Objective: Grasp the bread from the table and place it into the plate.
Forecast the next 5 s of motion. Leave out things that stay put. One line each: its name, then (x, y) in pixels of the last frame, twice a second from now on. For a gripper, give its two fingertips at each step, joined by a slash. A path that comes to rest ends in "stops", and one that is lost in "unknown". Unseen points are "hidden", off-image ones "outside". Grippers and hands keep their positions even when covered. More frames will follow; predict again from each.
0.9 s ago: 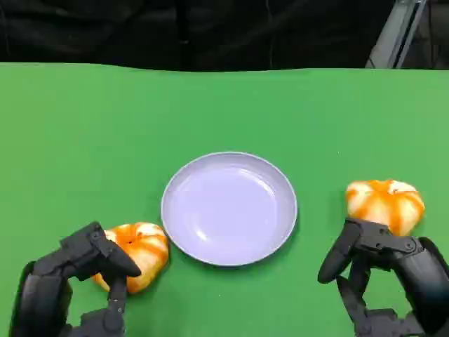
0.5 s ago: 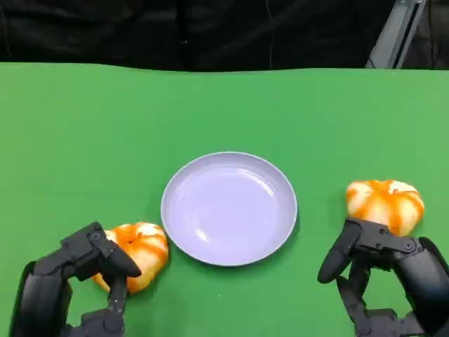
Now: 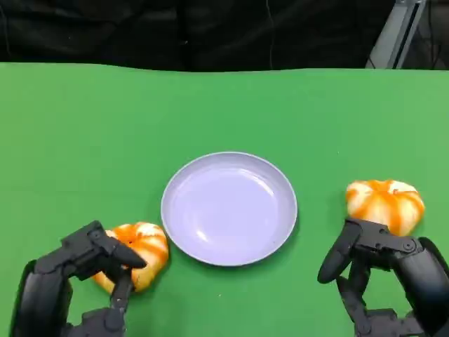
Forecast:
orange striped bread roll: (129, 257) (129, 257) (127, 253) (124, 249) (126, 236) (152, 200) (204, 169) (230, 200) (229, 222) stops
left gripper: (127, 272)/(145, 265) (156, 299)/(143, 216) (148, 286)/(141, 219) (140, 272)/(139, 223) (138, 256)/(140, 217) (164, 227)/(166, 186) (210, 198)/(219, 156) (239, 212)/(249, 154) (231, 232)/(240, 162) (200, 248)/(211, 161) (151, 267)/(177, 229)
right gripper: (339, 278)/(321, 281) (339, 278)/(321, 281) (338, 279)/(320, 282) (337, 279)/(319, 282) (336, 279)/(319, 283) (335, 280)/(318, 284) (333, 283)/(317, 286) (331, 286)/(315, 289) (331, 286)/(315, 289) (331, 286)/(315, 289) (337, 283)/(321, 286)

